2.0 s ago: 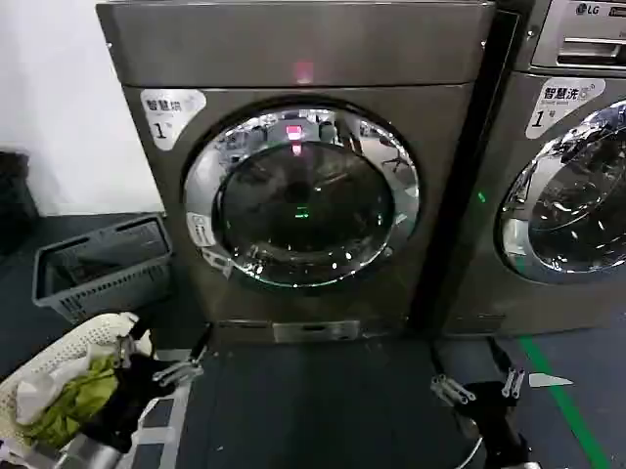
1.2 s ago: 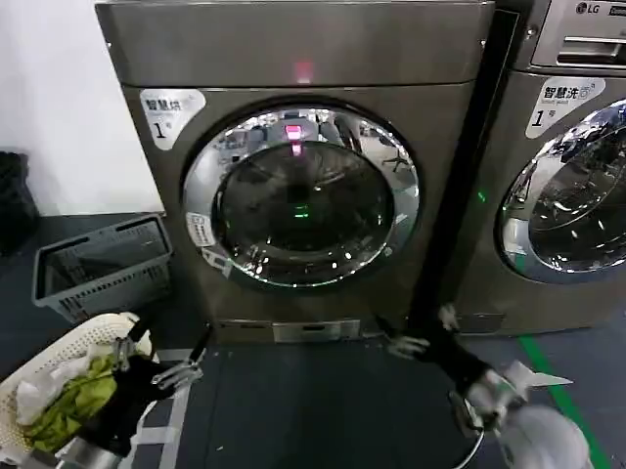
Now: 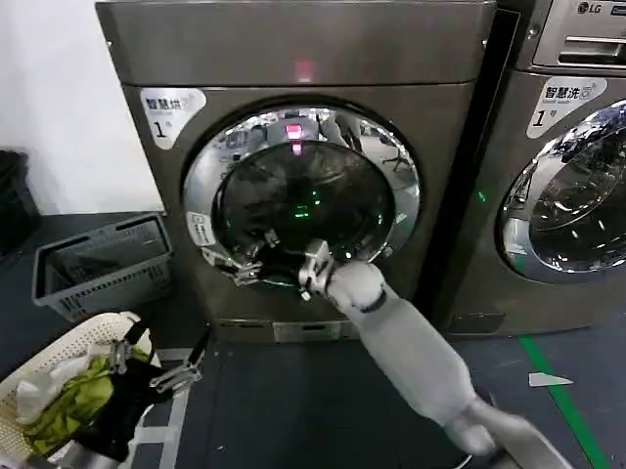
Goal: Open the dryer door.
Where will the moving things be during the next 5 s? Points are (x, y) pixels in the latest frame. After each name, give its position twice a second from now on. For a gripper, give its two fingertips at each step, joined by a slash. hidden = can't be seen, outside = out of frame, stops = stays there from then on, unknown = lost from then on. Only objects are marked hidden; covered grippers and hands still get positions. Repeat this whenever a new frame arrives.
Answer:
round chrome and glass dryer door: (301, 198) (301, 198) (297, 202) (296, 215) (299, 234) (310, 258) (332, 275) (332, 277) (391, 298) (466, 304) (514, 298)
left gripper: (151, 318)/(210, 329) (152, 322)/(212, 333) (142, 322)/(202, 333) (113, 315)/(165, 336) (110, 296)/(157, 314) (134, 279)/(176, 304) (202, 275)/(238, 300) (262, 283)/(286, 326) (326, 309)/(355, 355) (394, 315)/(426, 360) (452, 315)/(489, 368)
right gripper: (210, 264)/(249, 234) (192, 259)/(226, 223) (184, 278)/(212, 234) (195, 316)/(211, 262) (213, 349)/(226, 289) (250, 399)/(256, 329) (335, 413)/(318, 346) (443, 350)/(436, 297) (561, 303)/(562, 275) outside outside

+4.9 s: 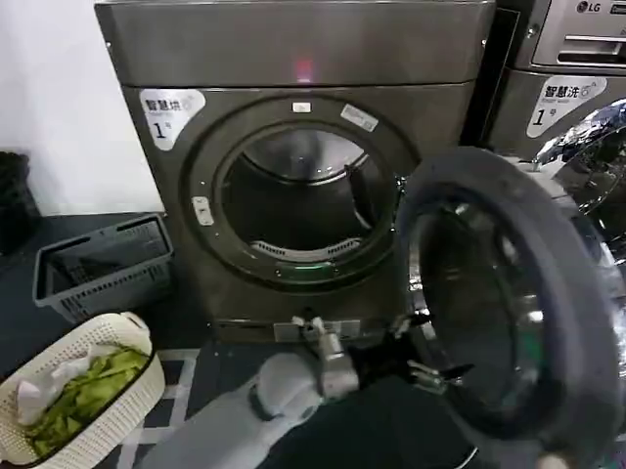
round chrome and glass dryer door: (509, 302) (533, 278) (540, 254) (540, 248) stops
left gripper: (436, 315)/(473, 366) (504, 309)/(542, 362) (524, 273)/(568, 318) (525, 269)/(567, 316) (523, 273)/(559, 328) (496, 282)/(525, 343) (367, 308)/(380, 369) (243, 318)/(240, 374) (168, 304)/(149, 362) (125, 327)/(101, 372) (104, 334)/(82, 379)

